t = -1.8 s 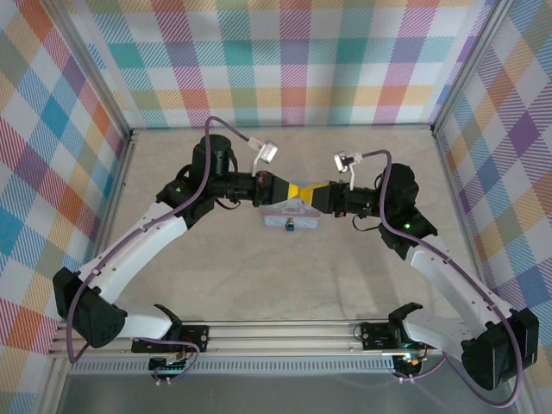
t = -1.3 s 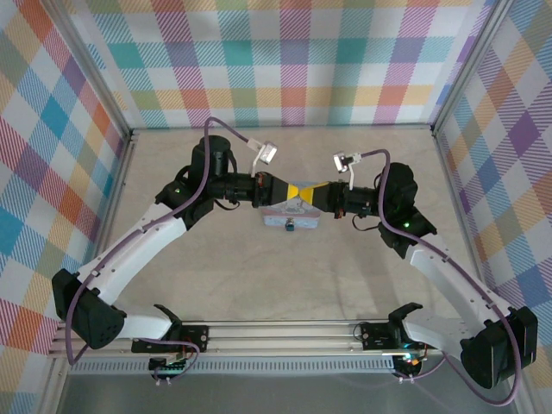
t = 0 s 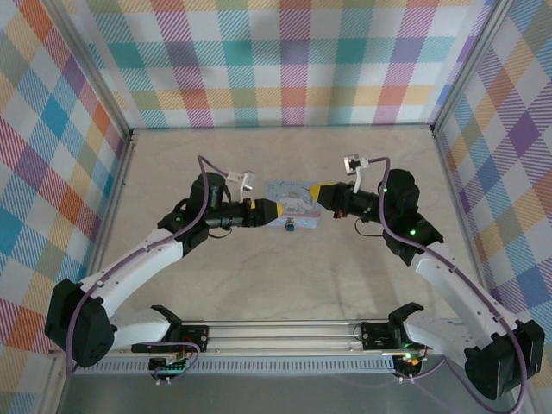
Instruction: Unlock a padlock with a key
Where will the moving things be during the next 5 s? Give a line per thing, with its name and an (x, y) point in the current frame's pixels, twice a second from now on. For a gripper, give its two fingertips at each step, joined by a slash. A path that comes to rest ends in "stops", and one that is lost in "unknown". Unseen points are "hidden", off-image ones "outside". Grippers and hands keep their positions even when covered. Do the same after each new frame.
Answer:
small blue padlock: (290, 224) (290, 224) (290, 224) (289, 223) (287, 222) (286, 220) (285, 220) (295, 221) (298, 222) stops
robot's left gripper: (270, 206)/(281, 208) (269, 204)/(281, 205) (273, 222)/(287, 221) (274, 212)/(290, 211) (269, 208)/(291, 208) (275, 223)/(295, 227) (280, 219)/(302, 228) (293, 220)/(309, 230) (297, 222)/(311, 230) (300, 220)/(315, 227) (304, 219)/(315, 224)
robot's right gripper: (313, 184)/(313, 184) (315, 189)/(315, 189) (326, 177)/(327, 177) (327, 168)/(327, 168) (319, 159)/(319, 159) (315, 157)/(316, 157) (314, 161)/(314, 161) (313, 163)/(313, 163) stops

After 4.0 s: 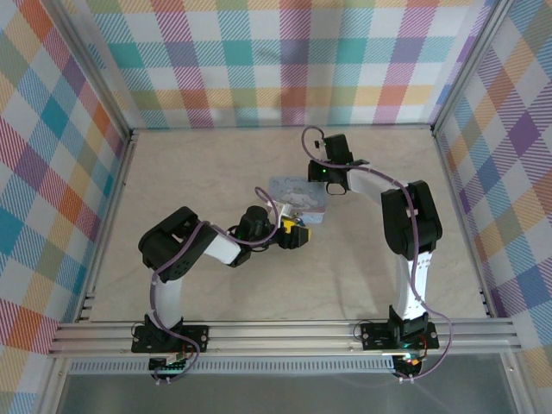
robot's left gripper: (296, 221)/(310, 230) (300, 220)/(315, 227) (304, 219)/(315, 224) (303, 221)/(314, 225) (307, 219)/(319, 224) (309, 221)/(318, 224) (310, 222)/(314, 223) (309, 220)/(311, 221) (308, 221)/(310, 221) (305, 222)/(307, 222) (303, 223)/(305, 223)
robot's right gripper: (313, 166)/(313, 166) (312, 166)/(313, 166) (311, 165)/(312, 165) (311, 166)/(311, 166) (311, 165)/(311, 165) (311, 166)/(311, 166) (311, 166)/(311, 166) (310, 164)/(311, 164) (315, 163)/(316, 163) (337, 164)/(338, 164) (341, 180)/(341, 180)

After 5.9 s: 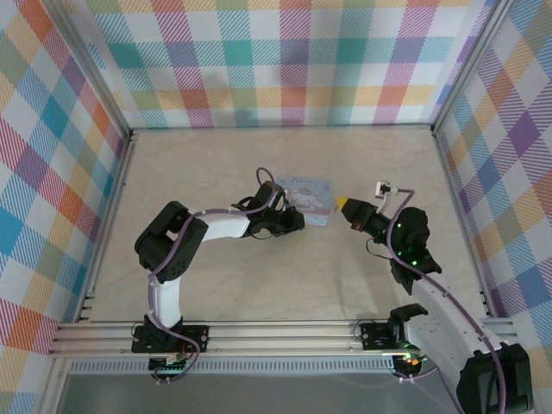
light blue cartoon tin box: (304, 201) (304, 199) (305, 197) (305, 195) (305, 194) (304, 193) (304, 193) (304, 193) (304, 191) (302, 189) (301, 188)
robot's left gripper: (302, 222)/(304, 222) (304, 216)/(306, 215) (304, 213)/(306, 213) (304, 212)/(306, 211) (303, 209)/(305, 208) (304, 208)/(306, 207) (303, 208)/(305, 207) (304, 208)/(306, 207) (304, 206)/(306, 205) (303, 204)/(305, 203) (301, 202)/(303, 201)
robot's right gripper: (343, 194)/(343, 194) (338, 214)/(338, 214) (326, 225)/(326, 225) (317, 225)/(317, 225) (314, 217)/(314, 217) (313, 218)/(313, 218) (315, 217)/(315, 217) (314, 216)/(315, 216) (313, 213)/(313, 213) (311, 211)/(312, 211) (309, 210)/(309, 210)

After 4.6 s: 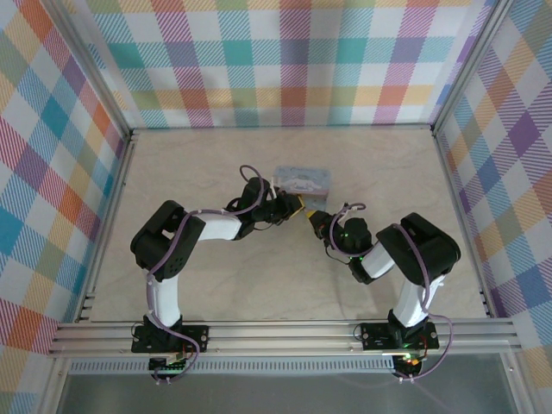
robot's right gripper: (311, 210)/(311, 210) (308, 209)/(308, 210) (305, 209)/(305, 209) (306, 206)/(306, 207) (308, 205)/(308, 205) (309, 204)/(309, 205) (307, 202)/(307, 202) (306, 200)/(306, 201) (306, 200)/(306, 201) (310, 211)/(310, 217) (317, 215)/(320, 221)

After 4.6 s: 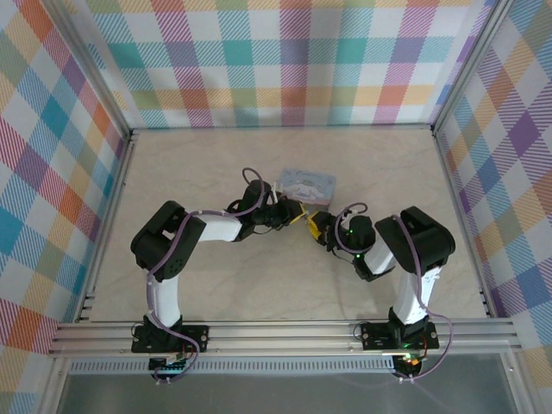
small metal key: (306, 219) (307, 220) hidden hidden hidden hidden hidden hidden hidden (302, 235) (298, 231)
robot's left gripper: (303, 210)/(305, 209) (303, 210)/(305, 209) (304, 210)/(306, 209) (306, 207)/(308, 206) (306, 208)/(307, 207) (305, 207)/(307, 206) (305, 207)/(306, 206) (304, 208)/(306, 207) (300, 217)/(302, 216) (294, 222)/(301, 219) (288, 225)/(296, 222)
robot's right gripper: (312, 213)/(312, 219) (318, 211)/(322, 216) (311, 216)/(318, 217) (303, 217)/(313, 216) (305, 214)/(315, 211) (303, 214)/(313, 211) (306, 213)/(308, 212) (303, 214)/(310, 212) (303, 222)/(312, 220) (307, 220)/(317, 218) (311, 209)/(321, 208)

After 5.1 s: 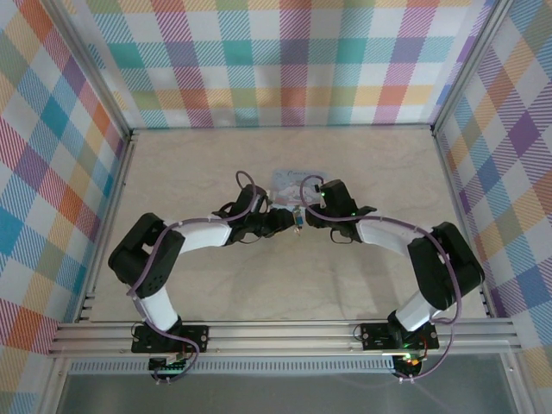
robot's left gripper: (285, 222)/(294, 219) (267, 201)/(278, 197) (262, 192)/(272, 187) (261, 191)/(271, 187) (261, 192)/(272, 187) (262, 193)/(272, 188) (262, 194)/(272, 189) (261, 194)/(272, 189) (261, 196)/(271, 191) stops
robot's right gripper: (311, 209)/(321, 208) (299, 220)/(309, 218) (292, 215)/(303, 213) (294, 220)/(303, 218) (299, 223)/(305, 222) (291, 226)/(297, 225) (294, 220)/(306, 220) (291, 220)/(301, 220) (293, 219)/(304, 220) stops

